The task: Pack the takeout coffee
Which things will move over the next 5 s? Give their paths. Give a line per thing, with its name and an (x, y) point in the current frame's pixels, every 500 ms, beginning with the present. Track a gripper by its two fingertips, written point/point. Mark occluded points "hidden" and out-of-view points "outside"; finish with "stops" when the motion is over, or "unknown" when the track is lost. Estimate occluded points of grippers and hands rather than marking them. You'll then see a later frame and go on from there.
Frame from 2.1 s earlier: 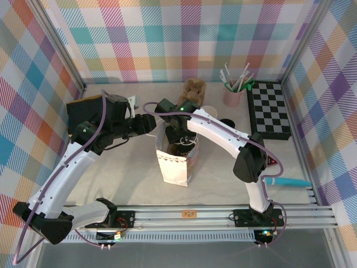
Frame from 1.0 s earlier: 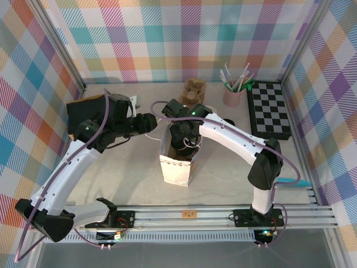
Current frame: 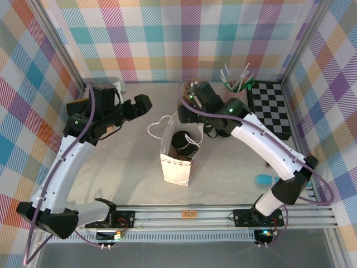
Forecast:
robot's left gripper: (131, 111)/(148, 103) (116, 104)/(130, 91) (115, 116)/(129, 104) (114, 122)/(128, 110) (113, 126)/(127, 114) (112, 128)/(127, 116) (112, 128)/(127, 116) (112, 129)/(126, 118) stops
robot's right gripper: (184, 112)/(203, 109) (215, 86)/(232, 87) (223, 80)/(236, 82) (226, 81)/(239, 83) (226, 82)/(237, 83) (229, 83)/(239, 85) (230, 84)/(240, 85) (228, 84)/(238, 85) (228, 82)/(237, 84) (227, 82)/(235, 83) (230, 82)/(233, 82)

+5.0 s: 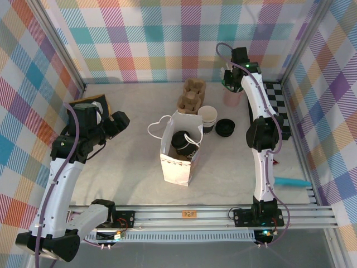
white wrapped straw: (230, 80) (231, 79) (233, 79) (236, 79) (238, 79) (224, 76) (199, 99) (197, 117) (192, 134) (184, 139) (172, 144)
robot's left gripper: (110, 131)/(125, 119) (110, 130)/(125, 119) (110, 130)/(125, 119) (110, 128)/(125, 117) (110, 128)/(125, 117) (114, 124)/(128, 113) stops
robot's right gripper: (230, 82)/(233, 82) (233, 80)/(234, 80) (237, 73)/(237, 73) (239, 67)/(239, 67) (239, 63)/(239, 63) (233, 64)/(234, 64) (212, 85)/(212, 85) (205, 104)/(205, 104) (192, 126)/(192, 126) (177, 135)/(177, 135) (170, 133)/(171, 133)

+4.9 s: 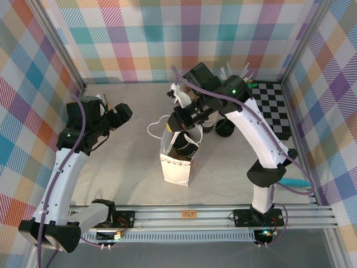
robot's left gripper: (113, 121)/(127, 111) (111, 119)/(126, 108) (97, 109)/(112, 98) (96, 113)/(105, 108) (100, 115)/(107, 111) (101, 116)/(107, 113) (102, 116)/(107, 113) (102, 116)/(107, 114) (102, 117)/(107, 115) (103, 118)/(106, 117) (104, 118)/(104, 118)
robot's right gripper: (169, 130)/(170, 130) (165, 139)/(176, 135) (168, 127)/(180, 123) (183, 130)/(192, 127) (194, 130)/(202, 129) (193, 129)/(200, 130) (192, 130)/(199, 130) (192, 128)/(199, 128) stops

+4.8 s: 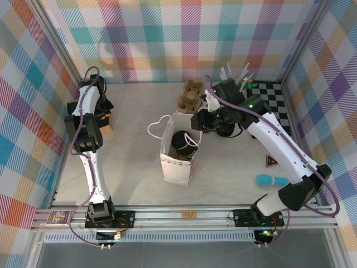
black napkin: (89, 114) (89, 113) (93, 102) (96, 90) (115, 74) (137, 57) (168, 83) (172, 117) (165, 130) (166, 133) (173, 137)
robot's left gripper: (103, 118)/(105, 117) (103, 117)/(103, 116) (96, 100)/(96, 100) (90, 78)/(90, 78) (107, 56)/(107, 56) (125, 30)/(125, 30) (162, 61)/(162, 61) (171, 101)/(171, 101) (173, 118)/(173, 117) (173, 123)/(173, 123) (186, 129)/(186, 129)
robot's right gripper: (192, 126)/(199, 126) (192, 126)/(199, 126) (191, 122)/(198, 122) (196, 117)/(204, 117) (216, 110)/(224, 111) (225, 115)/(233, 116) (228, 118)/(236, 119) (229, 121)/(236, 122) (229, 123)/(237, 125) (229, 123)/(237, 125) (231, 125)/(239, 127)

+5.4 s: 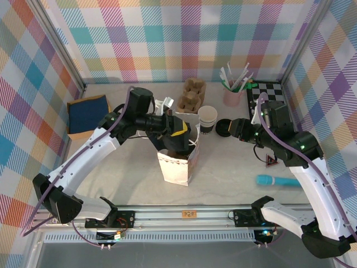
black napkin: (173, 138) (175, 143) (175, 138) (173, 137) (176, 138) (179, 140) (181, 141) stops
robot's left gripper: (187, 130)/(187, 130) (182, 141)/(188, 138) (184, 117)/(197, 109) (157, 118)/(174, 112) (152, 119)/(170, 114) (158, 120)/(175, 116) (177, 127)/(194, 125) (151, 110)/(172, 107) (115, 125)/(140, 122) (105, 133)/(128, 130) (98, 146)/(120, 141)
robot's right gripper: (232, 125)/(240, 128) (231, 126)/(240, 128) (231, 126)/(239, 128) (230, 125)/(238, 127) (229, 125)/(237, 127) (230, 125)/(238, 127) (229, 125)/(238, 127) (227, 122)/(246, 127) (241, 137)/(264, 140) (242, 151)/(264, 152) (244, 150)/(265, 153)

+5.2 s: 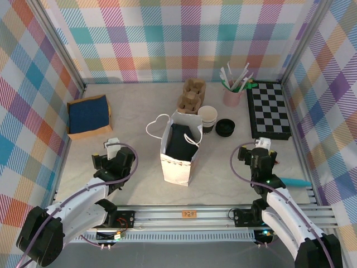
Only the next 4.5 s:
robot's left gripper: (97, 154)/(118, 149) (93, 151)/(114, 143) (102, 143)/(122, 137) (107, 137)/(127, 133) (113, 136)/(133, 135) (111, 131)/(130, 129) stops
robot's right gripper: (246, 147)/(267, 150) (245, 143)/(265, 146) (244, 135)/(264, 138) (242, 129)/(261, 132) (233, 132)/(252, 131) (239, 127)/(258, 128) stops

